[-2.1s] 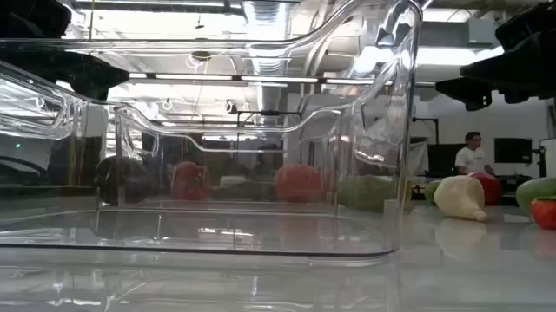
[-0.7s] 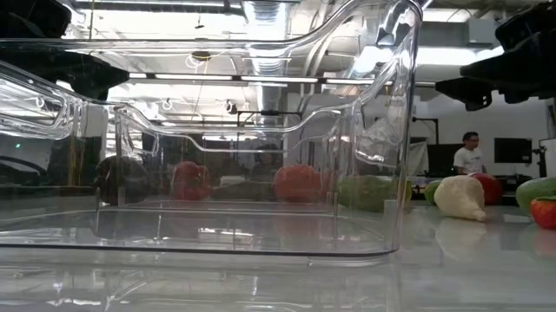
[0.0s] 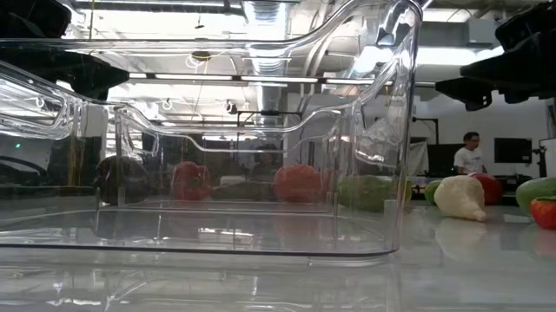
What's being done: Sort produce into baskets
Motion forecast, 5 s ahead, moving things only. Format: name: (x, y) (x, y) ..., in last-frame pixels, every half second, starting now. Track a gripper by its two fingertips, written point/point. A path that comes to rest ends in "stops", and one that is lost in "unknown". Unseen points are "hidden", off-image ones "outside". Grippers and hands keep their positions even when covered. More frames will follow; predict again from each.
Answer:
yellow lemon: (391, 190) (391, 190) (391, 190) (391, 190) (391, 190) (391, 190) (391, 190) (391, 190) (395, 191) (377, 161) (319, 82)
robot's left gripper: (125, 83)/(91, 74) (125, 83)/(91, 74) (125, 83)/(91, 73) (125, 81)/(92, 71) (129, 80)/(102, 59) (138, 72)/(120, 47) (134, 8)/outside outside outside (175, 3)/outside (177, 8)/outside
robot's right gripper: (460, 75)/(435, 91) (460, 75)/(435, 91) (460, 75)/(435, 91) (460, 75)/(435, 91) (457, 53)/(433, 74) (452, 26)/(432, 57) (434, 64)/(426, 89) (395, 129)/(399, 137) (383, 184)/(394, 182) (390, 195)/(397, 192) (310, 73)/(315, 81)

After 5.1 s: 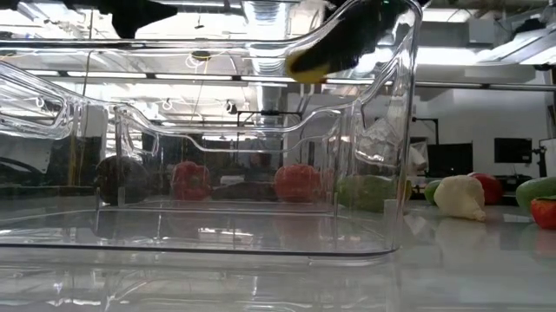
yellow lemon: (308, 67) (261, 115) (208, 184) (211, 184) (214, 185) (215, 185) (215, 185) hidden hidden hidden hidden
green bitter gourd: (373, 193) (373, 193) (373, 193) (365, 149) (358, 105) (321, 39) (290, 135) (269, 188) stops
white garlic bulb: (460, 198) (460, 198) (460, 198) (460, 198) (460, 198) (460, 198) (460, 198) (443, 196) (435, 196) (436, 195) (419, 163)
robot's right gripper: (295, 71)/(301, 79) (308, 77)/(317, 90) (362, 144)/(377, 148) (368, 197)/(381, 190) (386, 137)/(395, 136) outside/(327, 29) (392, 53)/(381, 88) (457, 185)/(455, 185) (447, 191)/(443, 187) (434, 200)/(426, 191) (427, 187)/(422, 182)

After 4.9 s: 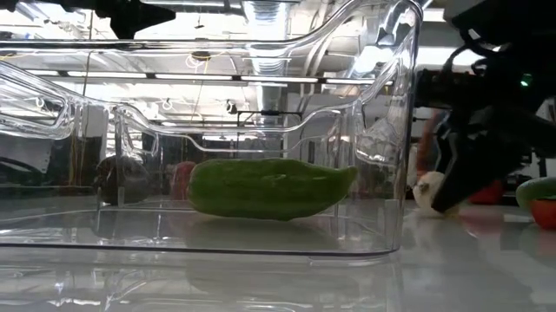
white garlic bulb: (435, 194) (395, 117) hidden (230, 177) (179, 187) stops
pale green pear: (542, 196) (542, 196) (542, 196) (542, 196) (542, 196) (544, 196) (540, 188) (408, 94) hidden hidden hidden
robot's right gripper: (434, 203)/(428, 197) (376, 78)/(374, 83) outside (341, 8)/(324, 59) (525, 141)/(493, 139) (554, 197)/(527, 182) outside/(534, 190) (401, 91)/(399, 91) (291, 66)/(300, 78) (453, 108)/(435, 119) (554, 203)/(528, 194)

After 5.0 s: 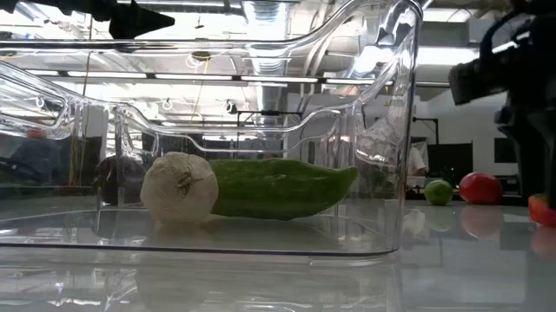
small red-orange fruit: (546, 210) (550, 206) (446, 138) hidden hidden hidden hidden hidden hidden hidden hidden
green lime: (439, 192) (439, 192) (439, 192) (439, 192) (439, 192) (439, 192) (439, 192) (412, 169) (329, 74) hidden hidden
robot's left gripper: (174, 22)/(166, 0) (174, 22)/(167, 1) (174, 22)/(167, 1) (174, 22)/(167, 1) (174, 22)/(167, 1) (174, 23)/(167, 2) (174, 24)/(167, 5) (174, 25)/(168, 6) (174, 24)/(170, 7) (170, 40)/(165, 26) (132, 117)/(122, 106)
robot's right gripper: (554, 206)/(530, 197) outside/(554, 207) (453, 148)/(448, 146) (302, 60)/(305, 66) (324, 99)/(331, 97) (403, 168)/(422, 162) (429, 194)/(452, 186) (416, 191)/(428, 186) (316, 53)/(322, 68) (318, 61)/(328, 80) (381, 83)/(386, 94)

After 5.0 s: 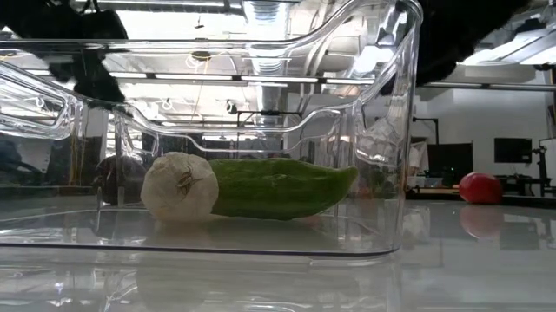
dark purple fruit: (122, 180) (122, 180) (126, 179) (132, 179) (134, 179) (135, 179) (146, 132) (186, 98) (196, 169) (210, 169) (223, 173)
robot's left gripper: (132, 117)/(122, 106) (112, 146)/(116, 143) (120, 163)/(126, 166) (132, 162)/(139, 169) (130, 174)/(138, 182) (137, 174)/(142, 179) (143, 123)/(153, 130) (188, 95)/(185, 80) (194, 106)/(201, 94) (179, 138)/(192, 129) (189, 146)/(206, 139)
robot's right gripper: (381, 83)/(386, 94) (376, 87)/(377, 95) (376, 86)/(377, 95) (377, 85)/(378, 95) (376, 84)/(377, 94) (376, 84)/(377, 94) (376, 84)/(377, 94) (377, 85)/(378, 95) (377, 85)/(378, 95) (373, 85)/(375, 94) (373, 89)/(373, 95)

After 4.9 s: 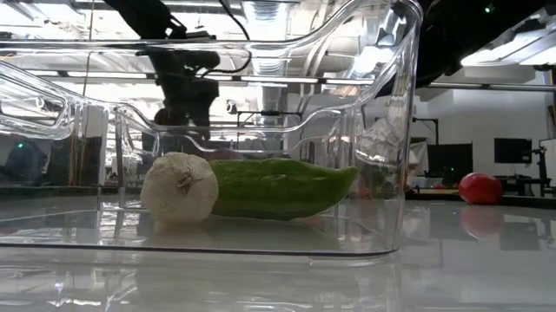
white garlic bulb: (179, 188) (179, 188) (179, 188) (179, 188) (179, 188) (179, 188) (179, 188) (159, 188) (61, 187) (57, 187) (54, 187)
dark purple fruit: (222, 173) (231, 173) (235, 173) stops
red bell pepper: hidden hidden hidden hidden (228, 136) (249, 85) (229, 17) (230, 27) (296, 127) stops
robot's left gripper: (192, 143)/(206, 137) (175, 163)/(199, 158) (176, 171)/(203, 165) (176, 181)/(198, 177) (206, 153)/(224, 147) (254, 99)/(258, 77) (236, 47)/outside (231, 49)/(208, 1) (263, 49)/(236, 30) (250, 4)/outside outside
robot's right gripper: (374, 88)/(374, 95) (373, 93)/(371, 99) (377, 88)/(373, 95) (376, 87)/(372, 94) (376, 87)/(373, 94) (379, 98)/(377, 100) (376, 94)/(375, 98) (380, 87)/(378, 95) (385, 97)/(383, 102) (509, 148)/(501, 146) outside

